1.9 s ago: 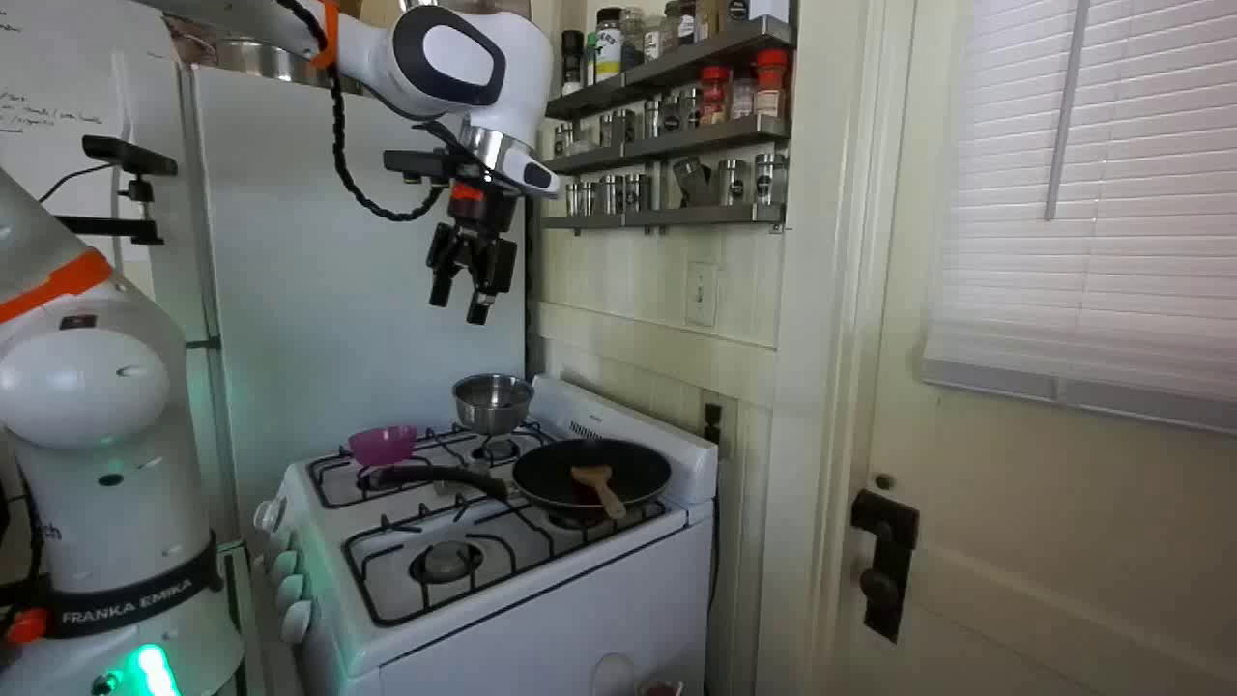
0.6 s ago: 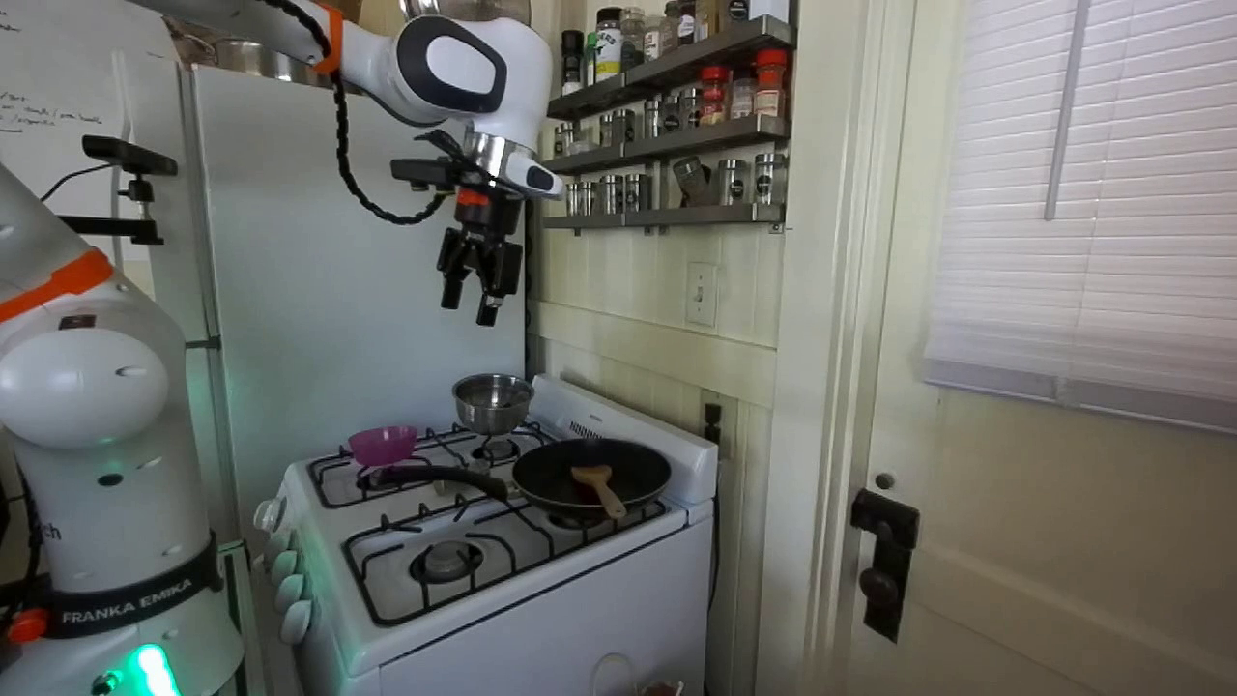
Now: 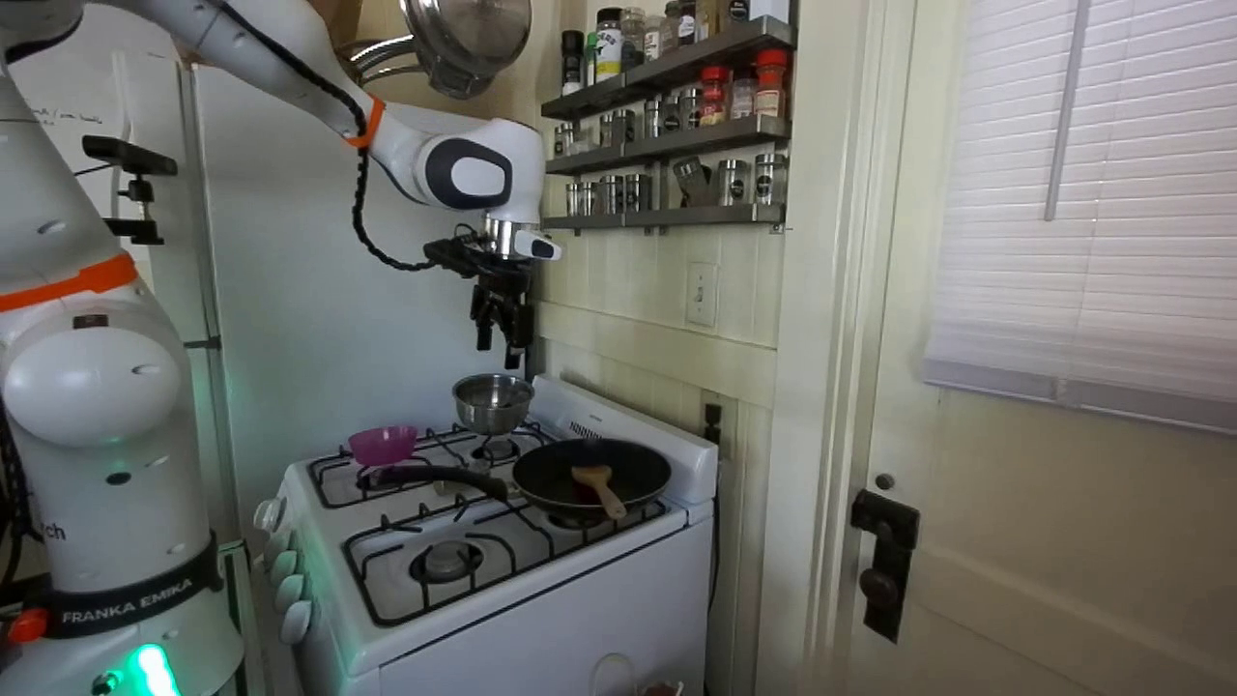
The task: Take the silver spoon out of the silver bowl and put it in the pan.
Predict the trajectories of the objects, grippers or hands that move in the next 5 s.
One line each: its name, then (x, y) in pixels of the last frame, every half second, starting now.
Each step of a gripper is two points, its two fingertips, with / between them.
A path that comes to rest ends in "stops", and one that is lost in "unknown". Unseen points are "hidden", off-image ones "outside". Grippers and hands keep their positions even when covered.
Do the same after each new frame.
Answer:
gripper: (512, 369)/(486, 352) (517, 379)/(491, 363) (532, 378)/(515, 358) (529, 404)/(520, 382) (537, 408)/(529, 386) (535, 403)/(526, 381) (536, 402)/(536, 379) (528, 410)/(539, 386) (526, 405)/(536, 386) (529, 405)/(533, 399) (527, 401)/(528, 400)

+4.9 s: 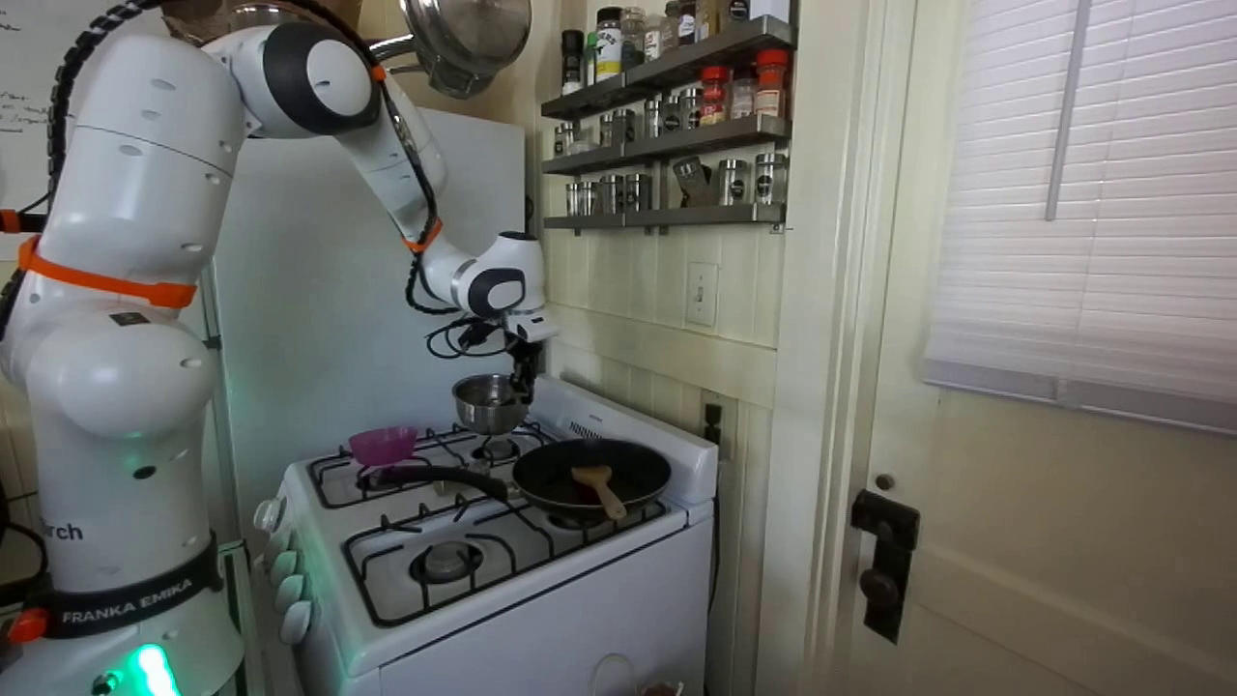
silver spoon: (502, 402) (504, 388) (520, 372) (542, 357) (547, 351) (567, 355) (587, 381) (588, 404) (589, 414) (599, 439) (593, 441)
gripper: (527, 403)/(528, 402) (530, 380)/(530, 378) (547, 357)/(547, 356) (569, 347)/(569, 346) (567, 343)/(568, 341) (581, 347)/(583, 345) (608, 372)/(610, 371) (606, 403)/(608, 401) (608, 409)/(610, 407) (613, 446)/(616, 444) (606, 449)/(609, 447)

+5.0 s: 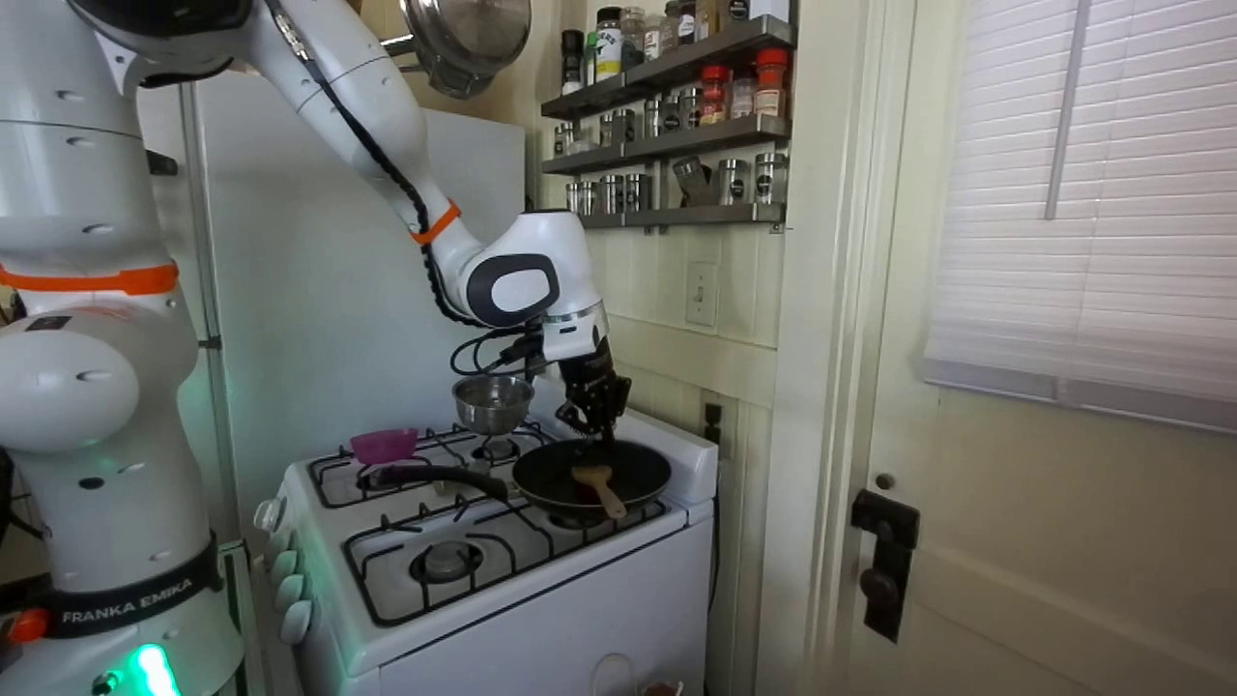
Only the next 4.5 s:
silver spoon: (593, 441) (595, 444) (598, 448) (602, 457) (603, 464) stops
gripper: (606, 449)/(609, 447) (611, 448)/(613, 446) (618, 454)/(620, 453) (626, 460)/(628, 458) (634, 473)/(635, 471) (632, 487)/(635, 484) (620, 502)/(639, 479) (613, 467)/(638, 432) (576, 433)/(589, 402) (558, 417)/(571, 389)

